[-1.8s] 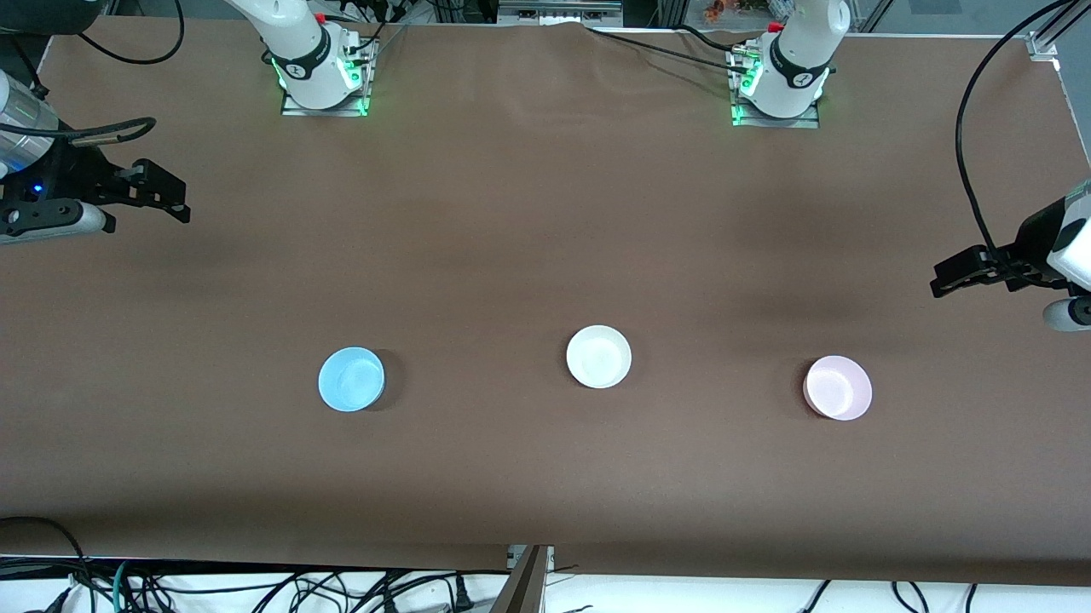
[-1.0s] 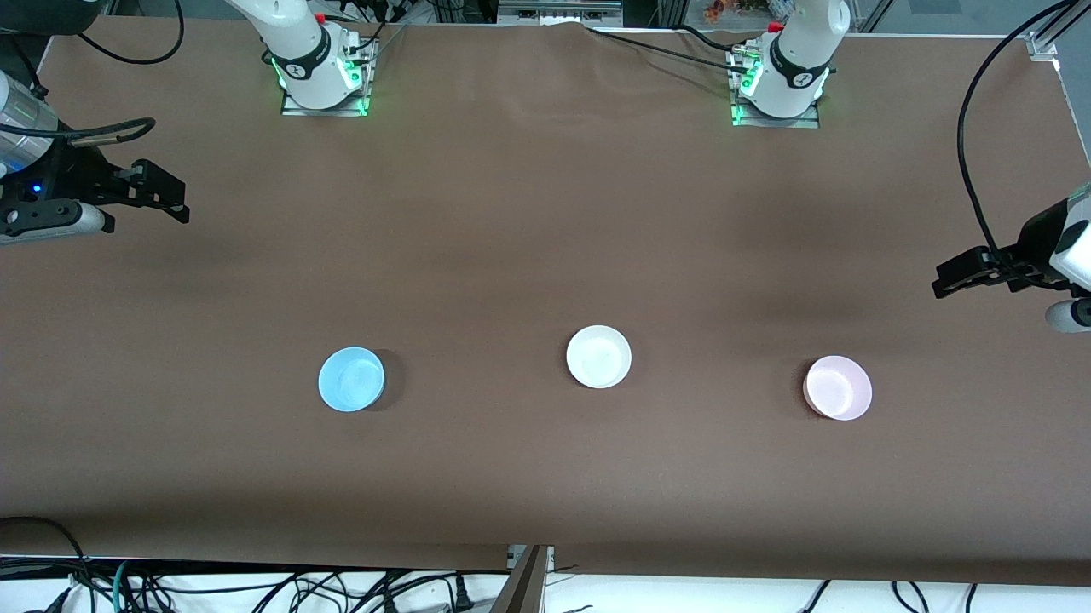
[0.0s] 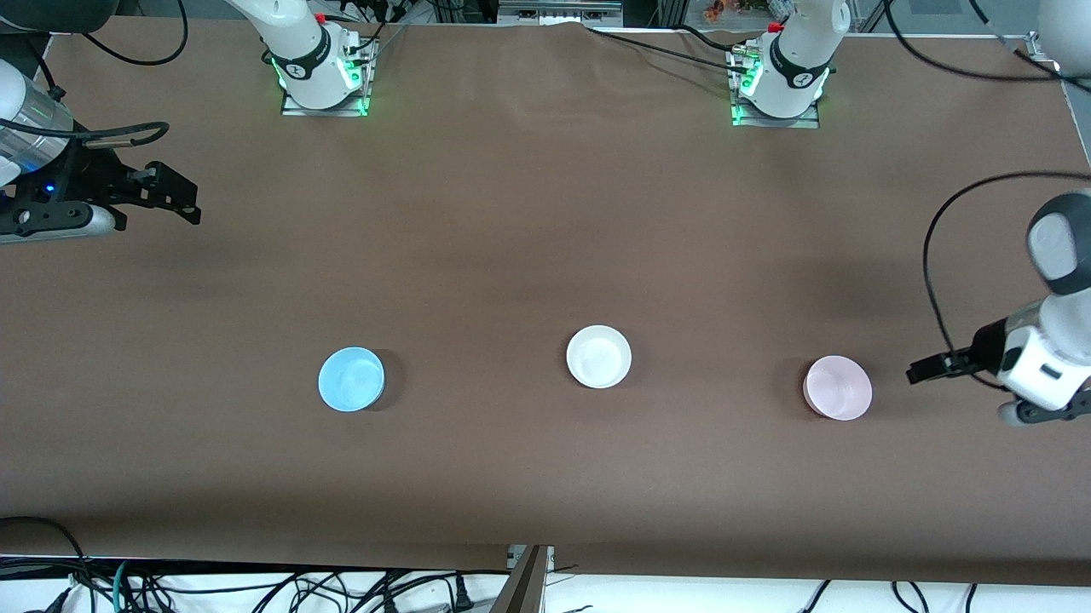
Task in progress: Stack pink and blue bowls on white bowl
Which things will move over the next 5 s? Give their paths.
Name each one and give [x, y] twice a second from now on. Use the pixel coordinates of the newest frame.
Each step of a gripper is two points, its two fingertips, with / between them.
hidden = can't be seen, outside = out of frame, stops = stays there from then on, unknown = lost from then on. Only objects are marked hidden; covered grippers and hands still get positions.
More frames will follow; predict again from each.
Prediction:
robot's left gripper: [910, 378]/[961, 369] [867, 397]/[913, 390] [847, 390]/[889, 385] [846, 385]/[880, 382] [845, 382]/[872, 379] [851, 382]/[876, 379] [851, 379]/[875, 377] [851, 377]/[871, 375] [854, 377]/[867, 376] stops

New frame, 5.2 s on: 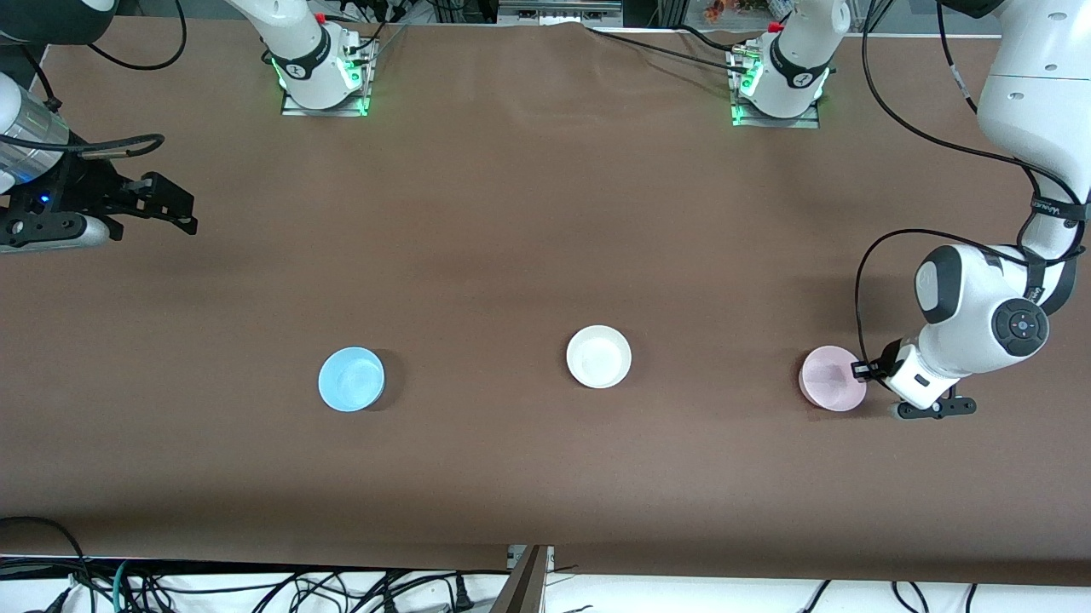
pink bowl: [834, 378] [834, 380] [822, 393] [788, 403] [728, 398] [672, 382] [635, 366] [618, 356] [606, 347] [598, 340] [596, 337]
robot's left gripper: [860, 377]/[861, 377] [860, 378]/[861, 378] [854, 387]/[856, 386] [817, 394]/[818, 394] [747, 384]/[748, 383] [696, 368]/[697, 367] [656, 347]/[657, 347] [636, 334]/[637, 333] [626, 328]/[627, 327] [618, 321]/[619, 320] [616, 319]/[617, 319]

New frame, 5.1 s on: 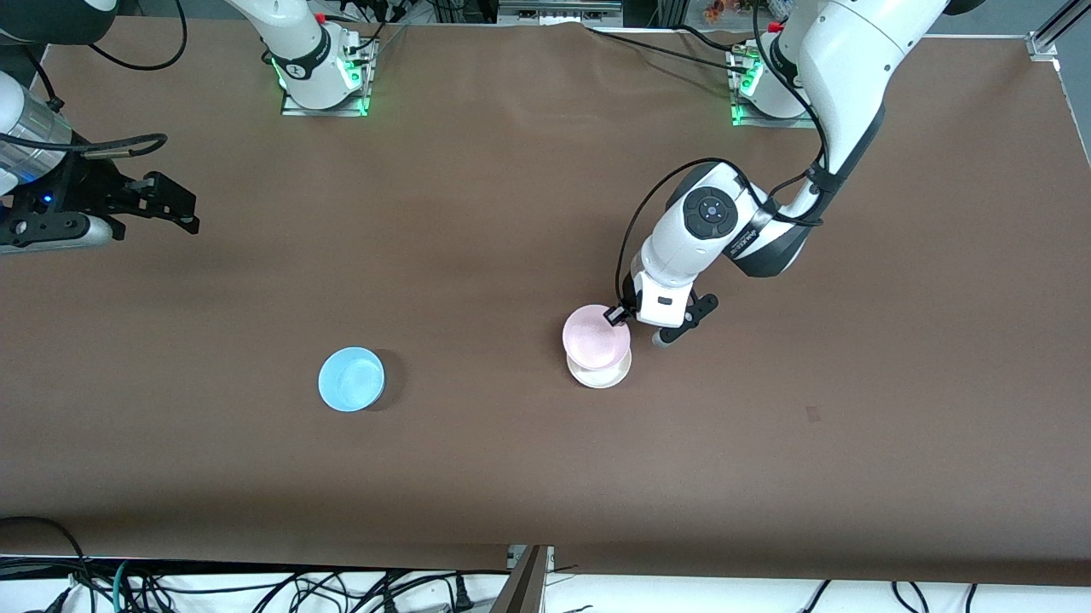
robot's left gripper: [617, 320]/[618, 319] [617, 320]/[618, 319] [618, 325]/[619, 325] [621, 332]/[622, 332] [622, 335]/[623, 335] [616, 352]/[634, 337] [624, 343]/[624, 343] [625, 344]/[625, 344] [663, 375]/[664, 374] [743, 401]/[743, 400] [841, 411]/[841, 411]

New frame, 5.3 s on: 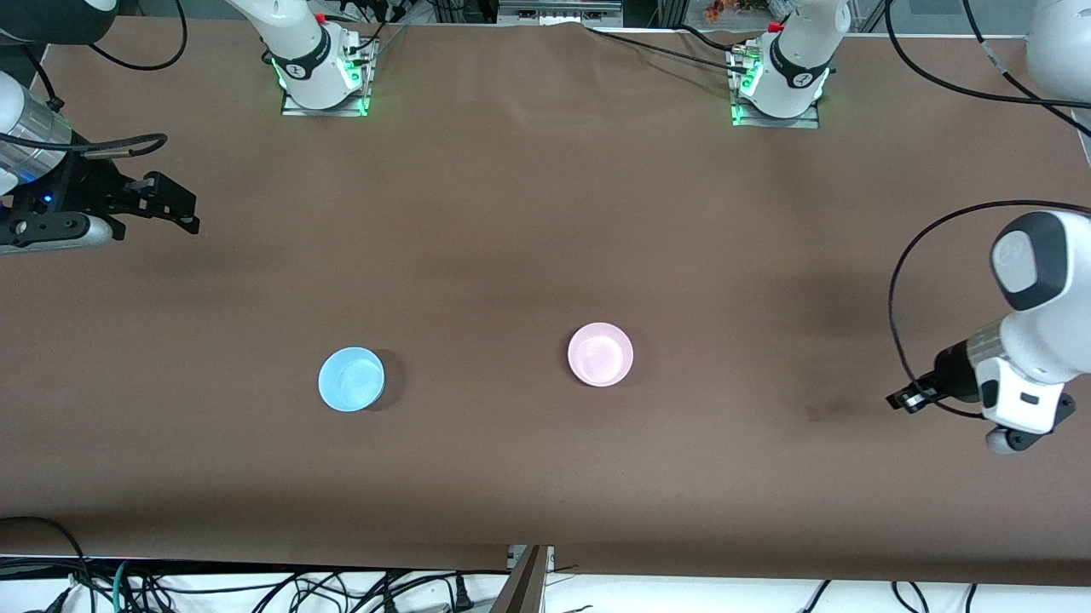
blue bowl: [351, 380] [351, 380] [351, 380] [351, 380] [351, 380] [351, 380] [351, 380] [353, 379] [365, 378] [412, 377] [525, 347]
robot's left gripper: [890, 402]/[891, 401] [926, 379]/[926, 379] [948, 356]/[948, 355] [936, 327]/[937, 327] [914, 286]/[914, 286] [900, 262]/[904, 262] [903, 263]/[935, 258] [934, 269]/[967, 262] [938, 272]/[972, 265] [925, 278]/[960, 272] [914, 274]/[950, 269]
robot's right gripper: [126, 233]/[193, 227] [126, 233]/[193, 228] [161, 257]/[222, 252] [199, 296]/[255, 292] [261, 350]/[310, 346] [291, 370]/[334, 367] [303, 376]/[331, 375] [314, 375]/[331, 374] [326, 375]/[327, 375] [379, 371]/[380, 371] [506, 329]/[508, 329]

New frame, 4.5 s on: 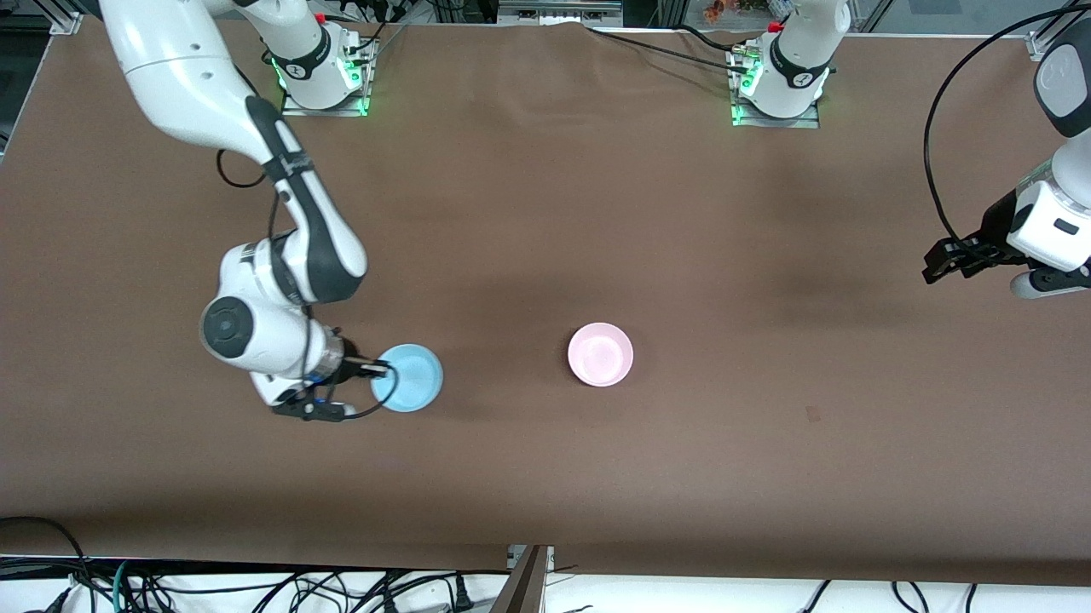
blue bowl: [407, 378] [524, 347] [564, 345] [600, 344] stops
robot's left gripper: [926, 278]/[961, 272] [914, 274]/[950, 269] [910, 272]/[949, 266] [906, 237]/[950, 233] [944, 173]/[997, 168] [934, 167]/[1008, 161] [924, 191]/[998, 186] [923, 198]/[997, 193] [921, 205]/[994, 200] stops
robot's right gripper: [374, 372]/[375, 372] [501, 331]/[503, 331] [567, 318]/[569, 318] [572, 329]/[573, 329] [572, 330]/[574, 331] [573, 332]/[574, 332] [569, 335]/[577, 339] [531, 339]/[569, 358] [352, 336]/[402, 355] [192, 226]/[252, 234] [157, 183]/[221, 182]

